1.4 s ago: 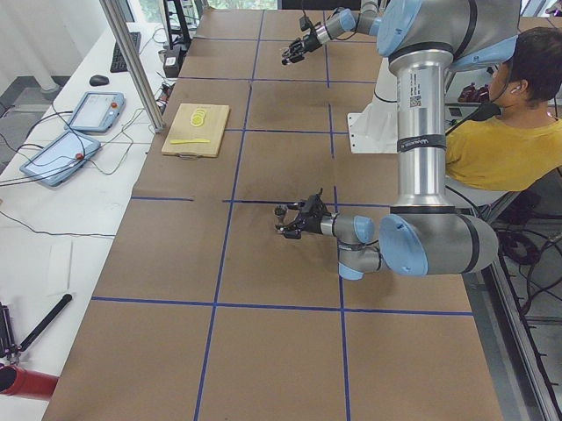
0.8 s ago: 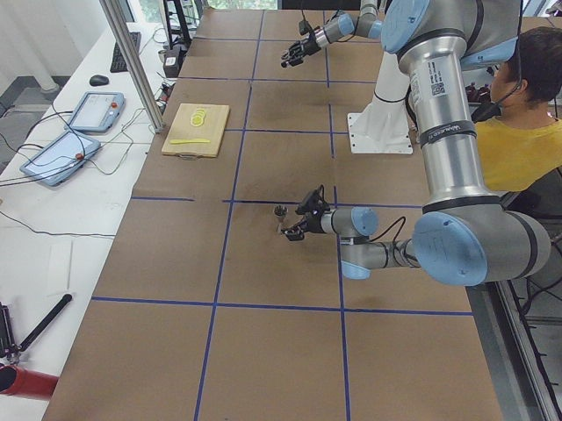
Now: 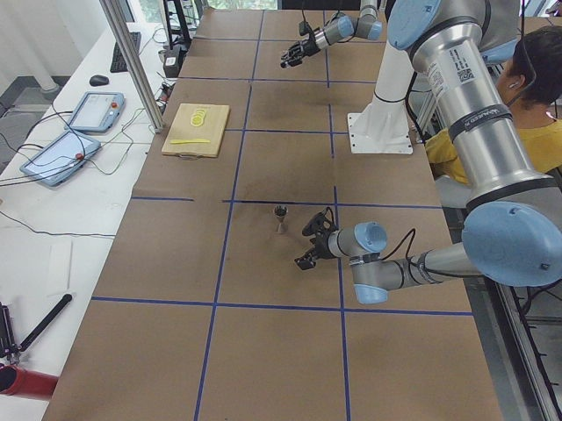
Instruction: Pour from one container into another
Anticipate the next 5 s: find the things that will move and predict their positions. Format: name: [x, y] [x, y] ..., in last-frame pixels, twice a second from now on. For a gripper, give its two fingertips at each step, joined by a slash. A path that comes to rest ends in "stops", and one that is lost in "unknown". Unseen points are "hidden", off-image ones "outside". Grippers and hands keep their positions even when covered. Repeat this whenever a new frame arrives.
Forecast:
small clear glass cup: [284, 60] [287, 63] [290, 65] [293, 67] [295, 71] stops
robot's left gripper: [299, 266]/[314, 248] [273, 282]/[291, 266] [237, 279]/[257, 262] [216, 257]/[234, 237] [216, 252]/[233, 231] stops
robot's right gripper: [280, 65]/[280, 59] [282, 66]/[283, 61] [287, 69]/[288, 64] [290, 73]/[291, 68] [290, 75]/[292, 70] [291, 76]/[293, 71] [290, 75]/[292, 70] [290, 76]/[291, 70] [290, 76]/[292, 70] [290, 77]/[294, 68] [292, 74]/[296, 65]

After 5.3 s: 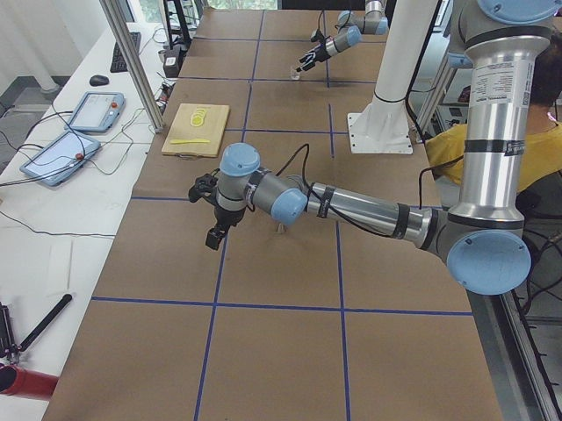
robot's left gripper: [215, 248]/[232, 227] [215, 249]/[233, 228] [215, 250]/[233, 229] [221, 257]/[238, 235] [237, 263]/[252, 239] [235, 272]/[247, 244] [244, 295]/[257, 266] [244, 295]/[258, 267] [248, 301]/[261, 273] [255, 310]/[265, 281] [250, 305]/[261, 276]
robot's right gripper: [296, 70]/[299, 62] [301, 64]/[303, 54] [295, 50]/[294, 38] [287, 23]/[283, 12] [292, 10]/[290, 5] stops

